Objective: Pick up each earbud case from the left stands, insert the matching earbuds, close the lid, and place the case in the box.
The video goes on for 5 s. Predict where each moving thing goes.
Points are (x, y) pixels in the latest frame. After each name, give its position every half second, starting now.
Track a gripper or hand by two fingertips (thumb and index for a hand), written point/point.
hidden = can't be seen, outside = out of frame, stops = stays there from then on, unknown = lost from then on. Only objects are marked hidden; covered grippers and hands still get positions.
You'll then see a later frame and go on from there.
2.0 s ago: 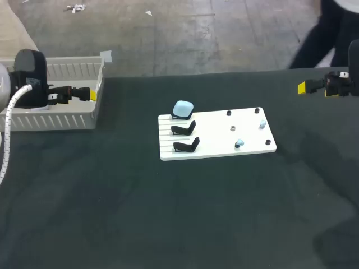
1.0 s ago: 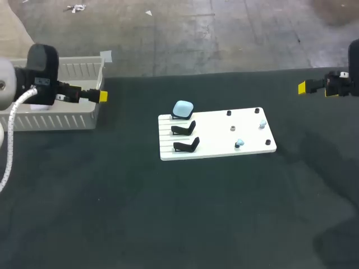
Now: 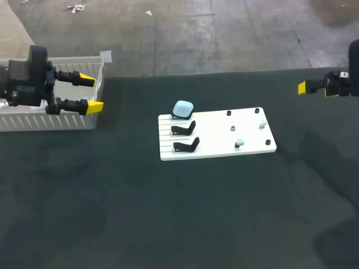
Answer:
robot's left gripper: (95, 84)/(102, 105) (123, 89)/(131, 112) (134, 88)/(143, 110) (137, 89)/(144, 111) (145, 94)/(150, 115) (158, 98)/(163, 119) (170, 98)/(174, 118) (175, 102)/(177, 118) (179, 106)/(180, 116) (182, 107)/(183, 116) (184, 108)/(185, 116)

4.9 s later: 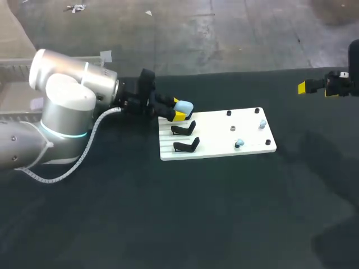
light blue earbud case: (183, 109) (183, 109) (185, 106) (191, 98) (197, 90) (206, 83) (215, 87) (217, 88) (208, 84) (197, 79) (194, 77)
robot's left gripper: (184, 107)/(185, 116) (184, 109)/(185, 116) (184, 110)/(185, 115) (180, 97)/(181, 102) (188, 88)/(190, 94) (205, 84)/(207, 90) (216, 88)/(217, 94) (217, 90)/(218, 96) (217, 88)/(218, 94) (201, 81)/(203, 86) (195, 80)/(196, 85)
robot's right gripper: (301, 91)/(326, 93) (301, 91)/(326, 93) (301, 91)/(326, 93) (301, 91)/(326, 93) (275, 93)/(300, 93) (240, 100)/(264, 98) (225, 99)/(248, 97) (227, 95)/(248, 94) (230, 88)/(251, 87) (248, 102)/(272, 98) (262, 116)/(291, 110)

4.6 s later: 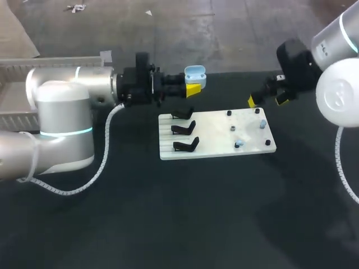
light blue earbud: (263, 123) (263, 123) (263, 123) (263, 123) (263, 123) (263, 123) (263, 123) (263, 123) (263, 123) (264, 123) (260, 111)
robot's right gripper: (252, 105)/(277, 102) (262, 117)/(291, 111) (263, 124)/(293, 115) (255, 133)/(284, 119) (255, 132)/(279, 121) (258, 129)/(274, 122) (259, 129)/(273, 123) (259, 128)/(272, 123) (261, 127)/(270, 124) (262, 127)/(268, 125) (259, 116)/(264, 114)

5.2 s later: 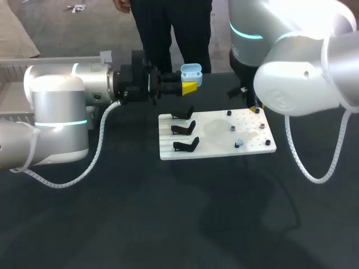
light blue earbud: (257, 105) (246, 88) (238, 81) (229, 80) (221, 79) (212, 74) (197, 67) (194, 66) (192, 67) (193, 68) (193, 70)
human hand: (130, 6)/(128, 12) (136, 5)/(134, 12) stops
robot's right gripper: (255, 109)/(261, 106) (238, 87)/(244, 84) (235, 85)/(241, 83) (229, 85)/(236, 84) (222, 82)/(229, 84) (208, 75)/(214, 77) (197, 70)/(203, 72) (193, 68)/(198, 70) (193, 69)/(199, 71) stops

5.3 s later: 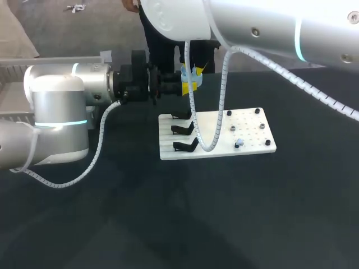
robot's right gripper: (194, 72)/(199, 74) (193, 74)/(199, 75) (193, 74)/(199, 76) (185, 66)/(201, 69) (198, 81)/(237, 85) (214, 97)/(255, 104) (215, 108)/(254, 118) (224, 131)/(259, 145) (227, 137)/(250, 148) (230, 142)/(250, 152) (234, 143)/(249, 151)

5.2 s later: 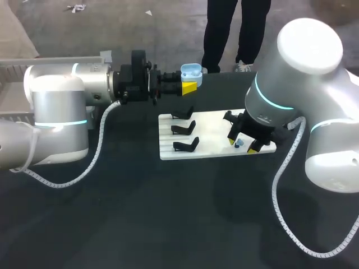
light blue earbud: (240, 143) (240, 143) (240, 143) (240, 143) (240, 143) (238, 129) (226, 104) (208, 91) (208, 86) (203, 73) (194, 62)
robot's right gripper: (234, 144)/(249, 151) (235, 144)/(247, 149) (236, 144)/(244, 148) (237, 144)/(243, 147) (238, 144)/(243, 147) (235, 132)/(241, 133) (222, 106)/(229, 106) (205, 94)/(211, 92) (204, 93)/(211, 91) (200, 73)/(207, 71) (187, 64)/(194, 61)

